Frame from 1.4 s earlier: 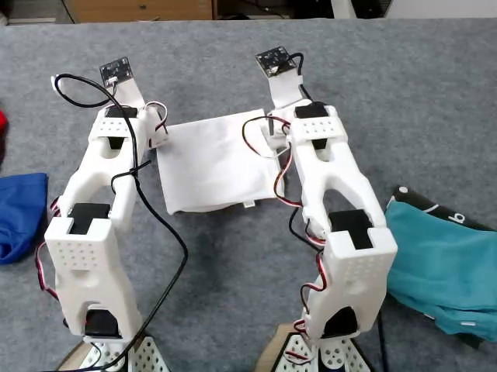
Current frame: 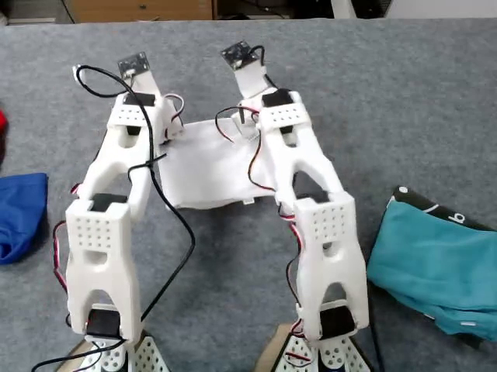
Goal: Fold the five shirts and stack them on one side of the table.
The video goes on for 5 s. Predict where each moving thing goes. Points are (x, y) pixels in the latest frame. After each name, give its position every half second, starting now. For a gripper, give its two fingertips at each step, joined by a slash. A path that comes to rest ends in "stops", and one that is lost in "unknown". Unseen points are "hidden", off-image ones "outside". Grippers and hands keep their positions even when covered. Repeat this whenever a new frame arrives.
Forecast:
left gripper: (165, 141)/(169, 139) (160, 131)/(165, 129) (155, 122)/(162, 119) (149, 119)/(157, 117) (143, 121)/(152, 119) (141, 128)/(150, 125) (151, 136)/(159, 133) (162, 137)/(169, 134) (162, 127)/(175, 122) (149, 119)/(172, 115) (139, 126)/(166, 126)
right gripper: (250, 139)/(256, 137) (259, 127)/(265, 125) (268, 115)/(274, 113) (266, 112)/(273, 109) (259, 115)/(266, 112) (259, 126)/(266, 123) (268, 157)/(275, 155) (274, 181)/(281, 179) (283, 176)/(290, 174) (292, 182)/(299, 180) (280, 190)/(287, 191)

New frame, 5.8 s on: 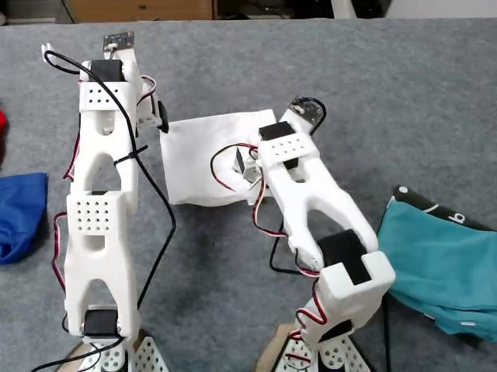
white folded garment: (221, 158) (221, 158) (221, 158) (224, 159) (224, 159) (235, 154) (246, 149) (333, 183) (420, 218) (439, 238) (440, 255)
left gripper: (140, 133)/(167, 133) (140, 133)/(167, 133) (140, 133)/(167, 133) (152, 131)/(177, 124) (166, 142)/(184, 139) (181, 129)/(192, 127) (195, 116)/(200, 115) (277, 149)/(284, 148) (359, 182)/(368, 182) (380, 200)/(390, 199) (385, 214)/(396, 212)
right gripper: (245, 173)/(250, 177) (242, 168)/(247, 173) (241, 167)/(246, 171) (250, 165)/(255, 170) (252, 165)/(256, 170) (269, 154)/(274, 158) (287, 143)/(291, 147) (378, 196)/(383, 201) (469, 249)/(475, 255) (486, 268)/(492, 275) (484, 279)/(490, 286)

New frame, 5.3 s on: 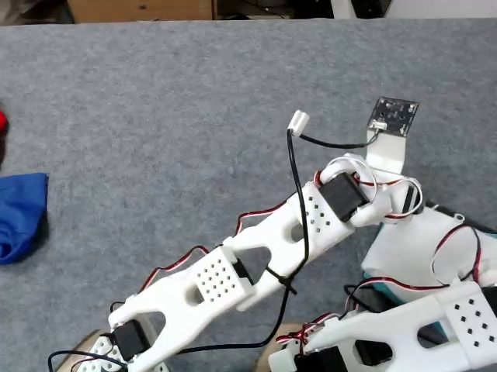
red garment: (2, 128) (2, 128) (2, 128) (2, 128) (2, 128) (2, 128) (2, 128) (2, 128) (2, 128) (2, 128) (33, 146)
left gripper: (388, 222)/(400, 220) (298, 179)/(312, 177) (207, 136)/(224, 134) (116, 93)/(136, 91) outside outside outside outside outside outside (17, 93)/(23, 91)
right gripper: (483, 285)/(489, 292) (450, 269)/(469, 281) (417, 253)/(448, 270) (384, 236)/(427, 260) (322, 213)/(369, 209) (312, 213)/(367, 190) (312, 217)/(365, 195) (310, 223)/(361, 204) (309, 230)/(357, 212) (307, 236)/(353, 221) (306, 240)/(351, 226)

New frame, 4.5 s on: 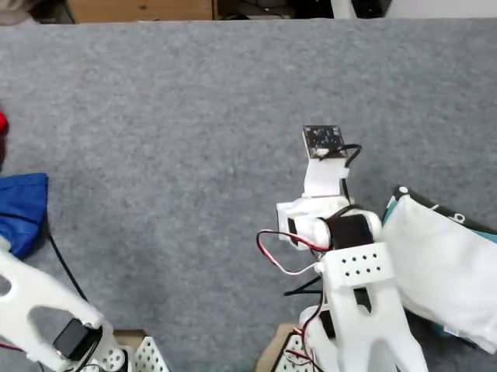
red garment: (2, 128) (33, 146) (87, 152) (124, 161) (130, 169) (130, 169) (130, 169) (128, 168) (136, 163) (165, 164) (195, 170)
left gripper: outside (17, 93)/(23, 91) (106, 136)/(121, 132) (97, 170)/(125, 153) (4, 182)/(43, 149) outside outside outside outside outside (43, 210)/(80, 180)
right gripper: (307, 236)/(353, 221) (306, 240)/(351, 226) (306, 234)/(356, 213) (297, 222)/(349, 197) (246, 218)/(289, 191) (183, 228)/(209, 204) (177, 223)/(188, 214) (174, 215)/(180, 210) (168, 184)/(175, 179) (184, 142)/(192, 137) (231, 130)/(239, 127)

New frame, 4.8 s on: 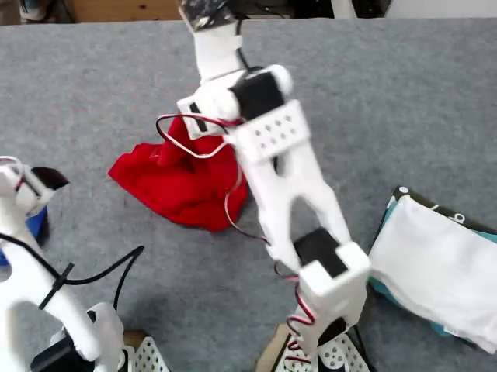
red garment: (185, 175) (210, 163) (220, 159) (231, 156) (231, 157) (214, 175) (208, 177) (214, 173) (211, 183) stops
left gripper: (33, 213)/(69, 183) (59, 205)/(96, 174) (93, 191)/(117, 171) (127, 178)/(139, 168) (133, 177)/(137, 175) (94, 205)/(99, 202) (99, 235)/(104, 232) (145, 250)/(152, 249) (139, 233)/(177, 219) (176, 179)/(224, 161) (233, 155)/(266, 143)
right gripper: (210, 133)/(217, 130) (264, 126)/(271, 123) (295, 124)/(301, 123) (325, 123)/(332, 123) (325, 123)/(332, 123) (312, 126)/(318, 126) (299, 116)/(317, 110) (367, 94)/(463, 40) (381, 113)/(492, 55) (408, 128)/(495, 115) (412, 136)/(495, 133)

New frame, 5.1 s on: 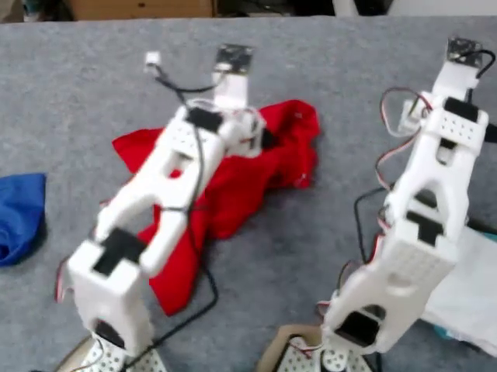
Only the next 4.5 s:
red garment: (210, 186) (204, 179) (198, 172) (192, 165) (145, 167) (116, 170) (116, 170) (119, 171) (141, 177) (163, 183)
left gripper: (245, 153)/(274, 142) (208, 130)/(230, 122) (172, 107)/(185, 102) (135, 84)/(141, 81) (34, 101)/(40, 98) (7, 134)/(13, 130) (19, 144)/(24, 141) (28, 153)/(33, 149) stops
right gripper: (412, 137)/(495, 135) (400, 136)/(489, 128) (388, 135)/(481, 122) (377, 133)/(474, 115) (268, 130)/(345, 62) (196, 170)/(245, 82) (181, 183)/(217, 97) (174, 194)/(197, 118) (209, 199)/(225, 155) (243, 203)/(253, 192)

